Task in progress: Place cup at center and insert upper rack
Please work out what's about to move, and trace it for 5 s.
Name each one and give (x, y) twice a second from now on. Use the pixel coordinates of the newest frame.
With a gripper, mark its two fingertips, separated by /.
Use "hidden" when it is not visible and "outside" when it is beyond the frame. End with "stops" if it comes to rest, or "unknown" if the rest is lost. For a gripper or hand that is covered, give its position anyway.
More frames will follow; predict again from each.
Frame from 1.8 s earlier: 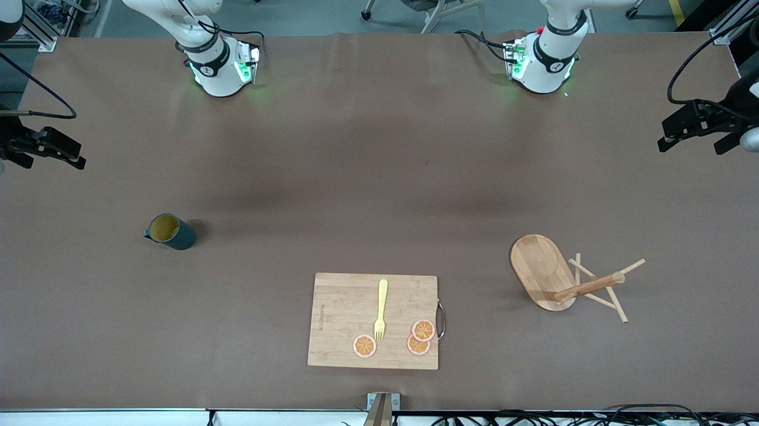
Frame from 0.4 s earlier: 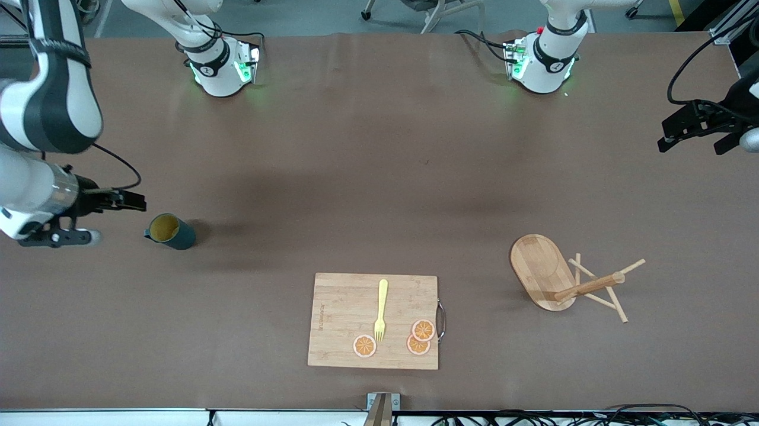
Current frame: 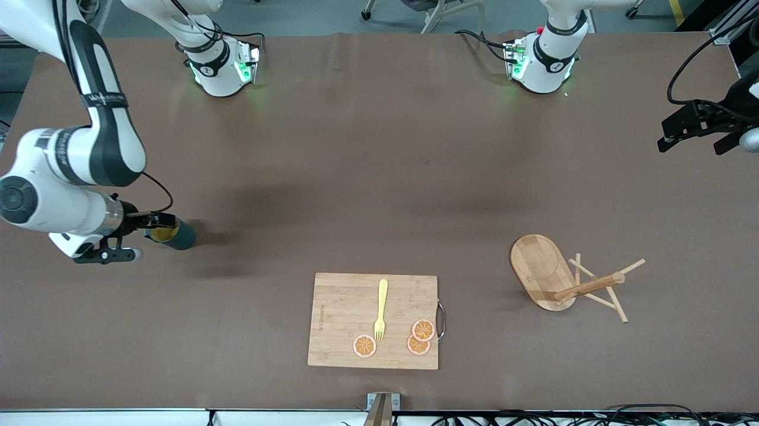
dark teal mug: (171, 232) (171, 232) (171, 232) (171, 232) (171, 232) (173, 232) (192, 235) hidden hidden hidden hidden
robot's right gripper: (135, 225)/(171, 223) (155, 227)/(188, 225) (173, 226)/(199, 226) (174, 226)/(197, 227) (176, 227)/(192, 228) (183, 228)/(185, 228) (198, 229)/(199, 229) (272, 226)/(274, 225) (346, 206)/(347, 206) (383, 194)/(385, 194) (396, 193)/(398, 193)

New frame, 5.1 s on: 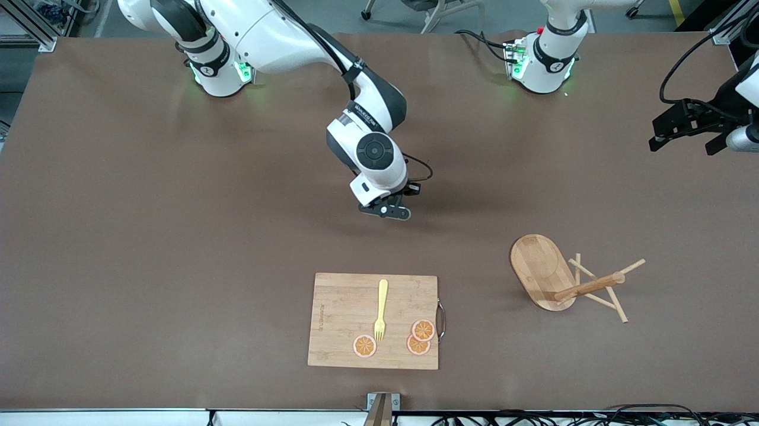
robot's left gripper: (653, 147)/(705, 150) (653, 147)/(705, 150) (653, 147)/(705, 150) (651, 147)/(704, 150) (628, 144)/(681, 150) (584, 141)/(634, 141) (503, 142)/(549, 135) (426, 135)/(468, 125) (378, 140)/(414, 127) (356, 155)/(387, 141) (342, 157)/(371, 147)
robot's right gripper: (398, 192)/(399, 192) (400, 189)/(407, 190) (393, 191)/(423, 193) (356, 204)/(391, 211) (205, 237)/(245, 248) (77, 236)/(120, 243) (9, 202)/(59, 204) (24, 177)/(73, 178) (43, 176)/(91, 176) stops

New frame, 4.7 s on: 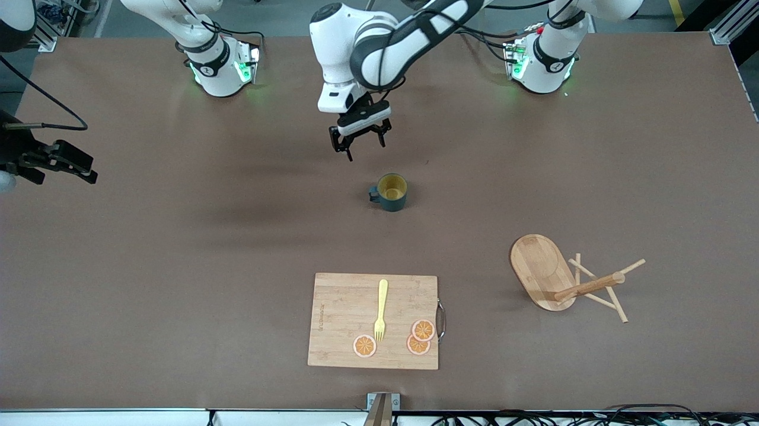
robot's left gripper: (351, 158)/(381, 145) (340, 157)/(368, 149) (344, 161)/(372, 155) (342, 169)/(371, 164) (345, 177)/(374, 172) (344, 185)/(373, 180) (344, 192)/(373, 188) (345, 198)/(374, 194) (346, 202)/(376, 198) (349, 205)/(373, 201) (355, 207)/(367, 205)

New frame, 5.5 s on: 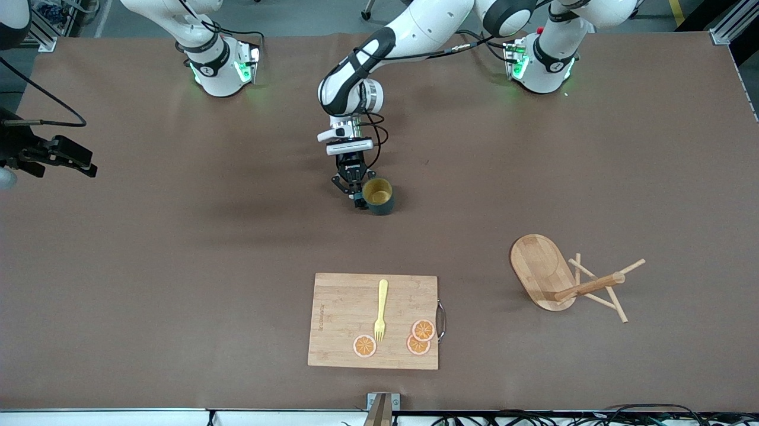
dark teal mug: (377, 196) (375, 190) (381, 179) (402, 173) (433, 181) (469, 192) (511, 209) (526, 218) (538, 224) (543, 230) (553, 237)
robot's left gripper: (358, 207)/(360, 206) (354, 204)/(356, 204) (354, 193)/(356, 192) (368, 187)/(370, 186) (409, 196)/(410, 194) (461, 221)/(461, 218) (505, 241)/(504, 238) (517, 249)/(517, 246) (529, 252)/(529, 250) (529, 257)/(529, 255) (546, 263)/(546, 261)

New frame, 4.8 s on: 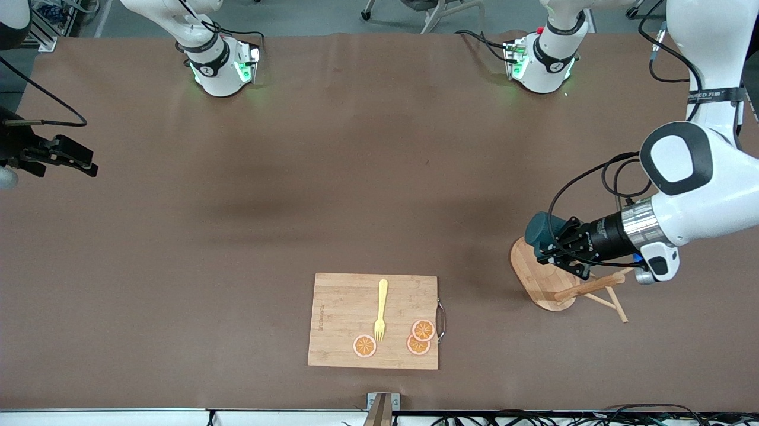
dark teal mug: (550, 234) (559, 242) (565, 252) (570, 262) stops
robot's left gripper: (540, 261)/(540, 259) (549, 269)/(549, 266) (558, 282)/(558, 280) (563, 288)/(563, 286) (570, 294)/(568, 282) (593, 310)/(587, 274) (605, 305)/(607, 269) (613, 246)/(637, 224) (634, 198)/(677, 190) (652, 174)/(701, 174) (661, 170)/(712, 172)

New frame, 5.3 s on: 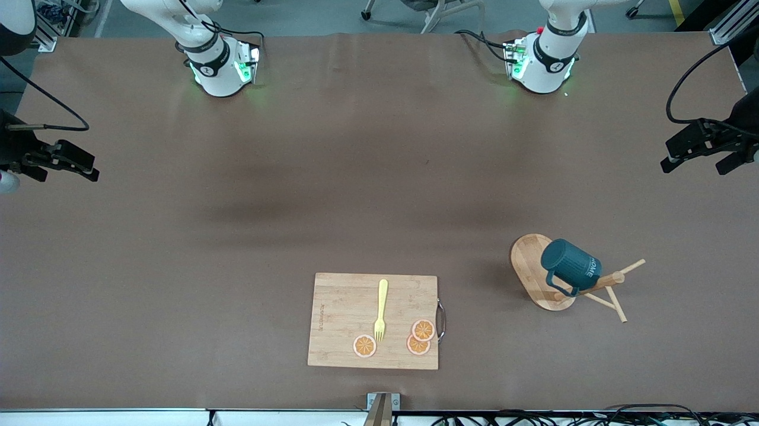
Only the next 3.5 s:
robot's left gripper: (666, 169)/(717, 170) (678, 167)/(728, 167) stops

